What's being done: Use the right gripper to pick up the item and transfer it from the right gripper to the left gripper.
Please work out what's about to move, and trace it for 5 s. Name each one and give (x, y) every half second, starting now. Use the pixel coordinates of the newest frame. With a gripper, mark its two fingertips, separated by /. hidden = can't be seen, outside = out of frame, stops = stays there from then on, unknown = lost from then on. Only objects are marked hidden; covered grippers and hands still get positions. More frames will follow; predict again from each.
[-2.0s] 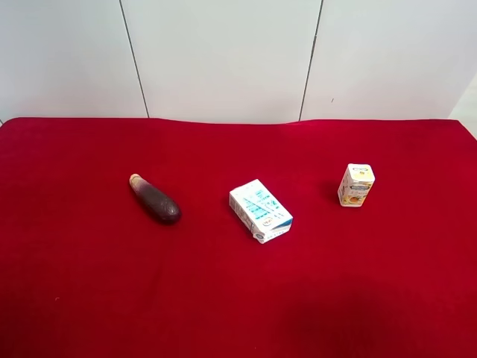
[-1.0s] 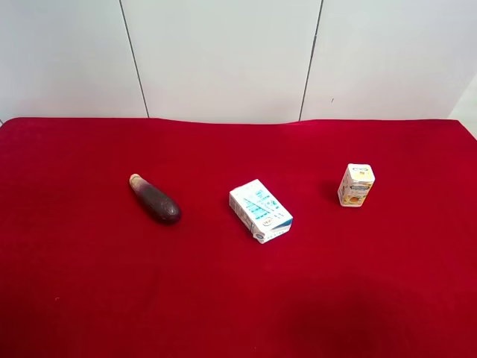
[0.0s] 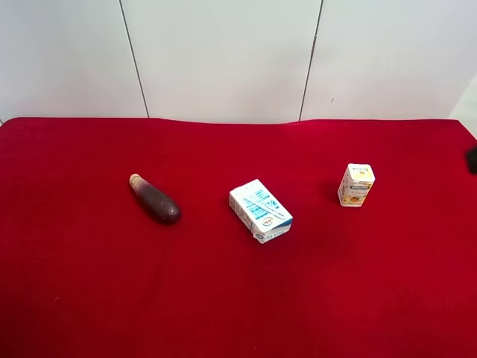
small white and yellow drink carton: (356, 185) (356, 185) (356, 185) (356, 185) (356, 185) (355, 185) (356, 183) (372, 151) (349, 145) (303, 159) (241, 178)
right gripper: (471, 170)/(476, 170) (403, 168)/(438, 167) (343, 166)/(401, 164) (332, 179)/(388, 180) (329, 180)/(380, 182) (340, 186)/(369, 186) (342, 183)/(370, 183) (358, 151)/(387, 149) (336, 145)/(363, 142) (290, 163)/(312, 154) (227, 183)/(246, 169)

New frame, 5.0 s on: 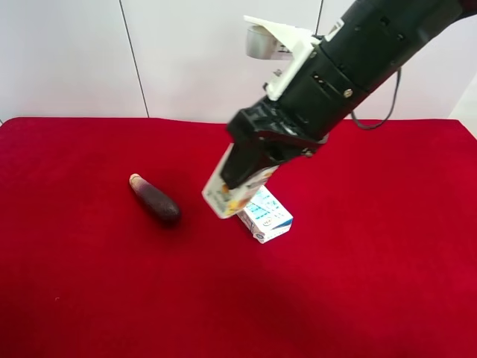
small white and yellow drink carton: (241, 178) (199, 167) (191, 169) (181, 177) (168, 184) (146, 175) (151, 176) (157, 172) stops
left gripper: outside outside (46, 186)/(65, 283) (105, 177)/(121, 269) (131, 163)/(150, 253) (135, 170)/(160, 269) (145, 176)/(167, 227) (145, 174)/(169, 224) stops
right gripper: (227, 183)/(246, 169) (184, 172)/(202, 157) (183, 177)/(193, 156) (179, 191)/(183, 162) (169, 202)/(171, 165) (149, 194)/(150, 155) (148, 201)/(148, 159) (148, 227)/(155, 131) (206, 226)/(203, 122) (364, 247)/(347, 128) outside

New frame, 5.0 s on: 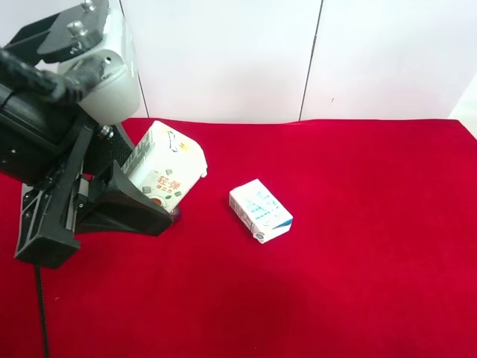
small white and yellow drink carton: (160, 172) (160, 172) (162, 169) (165, 162) (131, 145) (79, 147) (73, 173) (73, 191) (80, 193) (85, 199) (86, 201)
left gripper: (146, 174)/(170, 223) (146, 174)/(170, 223) (148, 171)/(172, 220) (152, 163)/(176, 212) (113, 156)/(142, 186) (58, 161)/(90, 174) (56, 183)/(87, 193) (57, 198)/(88, 207) (54, 195)/(91, 204) (37, 189)/(92, 198) (6, 156)/(31, 171)

